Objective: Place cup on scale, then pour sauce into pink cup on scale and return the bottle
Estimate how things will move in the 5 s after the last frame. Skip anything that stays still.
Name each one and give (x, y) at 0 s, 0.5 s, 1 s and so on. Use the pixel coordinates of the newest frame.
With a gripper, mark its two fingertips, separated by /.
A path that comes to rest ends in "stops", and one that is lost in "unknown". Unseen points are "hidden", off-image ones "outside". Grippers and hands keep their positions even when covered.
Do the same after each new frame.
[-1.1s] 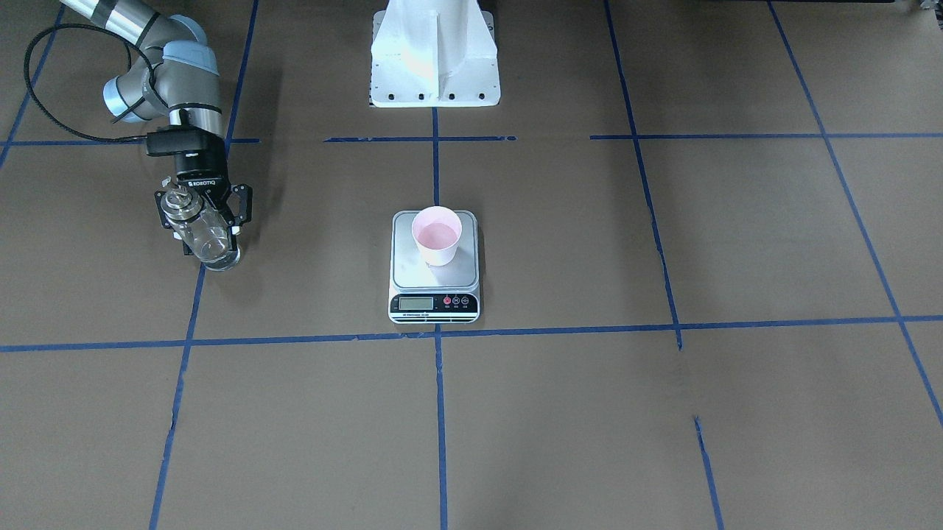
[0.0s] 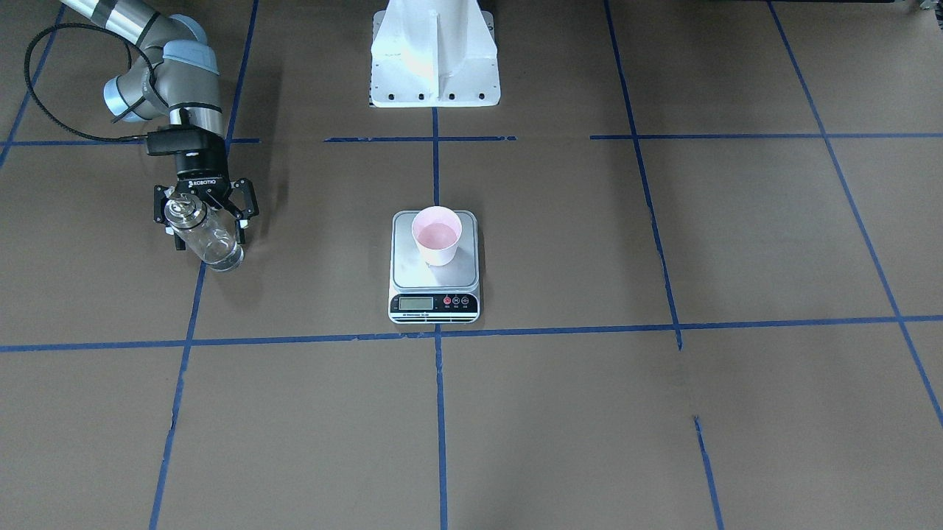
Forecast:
robot's right gripper: (240, 245)/(185, 251) (239, 243)/(183, 249) (242, 233)/(187, 240) (237, 212)/(183, 221) (201, 203)/(147, 213) (170, 206)/(115, 217) (104, 241)/(43, 251) outside outside outside outside

